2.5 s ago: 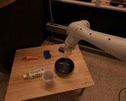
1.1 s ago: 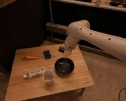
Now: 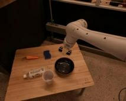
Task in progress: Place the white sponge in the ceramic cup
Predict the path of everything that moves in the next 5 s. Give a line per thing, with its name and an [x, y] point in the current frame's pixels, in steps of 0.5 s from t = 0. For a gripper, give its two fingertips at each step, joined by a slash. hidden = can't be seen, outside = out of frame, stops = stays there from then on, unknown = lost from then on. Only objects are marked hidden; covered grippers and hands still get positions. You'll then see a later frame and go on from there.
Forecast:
robot's right gripper: [62, 54]/[66, 45] [62, 52]/[67, 44] [59, 51]/[64, 42] [55, 49]/[61, 41] [55, 50]/[63, 44] [53, 49]/[61, 44] [48, 49]/[57, 44] [46, 51]/[54, 46] [42, 53]/[50, 48] [42, 55]/[49, 49] [42, 55]/[49, 50]

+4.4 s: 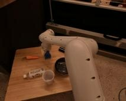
blue sponge: [47, 55] [47, 55] [47, 55] [47, 55] [47, 55] [47, 55] [47, 55] [47, 55] [47, 55] [47, 52] [50, 53]
robot's right gripper: [42, 54]/[49, 49] [42, 55]/[49, 50] [43, 56]/[49, 50] [43, 55]/[49, 50] [43, 55]/[49, 50] [42, 55]/[48, 50] [42, 56]/[49, 51] [42, 56]/[49, 52] [45, 55]/[46, 54] [46, 51]/[47, 51] [49, 52]/[50, 52]

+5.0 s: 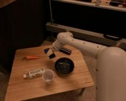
blue sponge: [50, 53] [49, 59] [49, 63] [45, 71] [44, 73] [44, 74] [45, 74] [45, 74] [45, 74] stops
robot's right gripper: [49, 52]/[50, 52] [49, 58]/[49, 57] [49, 61]/[49, 60] [44, 69]/[44, 68] [43, 71]/[43, 70] [42, 71]/[42, 70] [42, 71]/[42, 71] [43, 72]/[43, 71] [43, 72]/[43, 71] [44, 71]/[44, 70] [45, 73]/[44, 69]

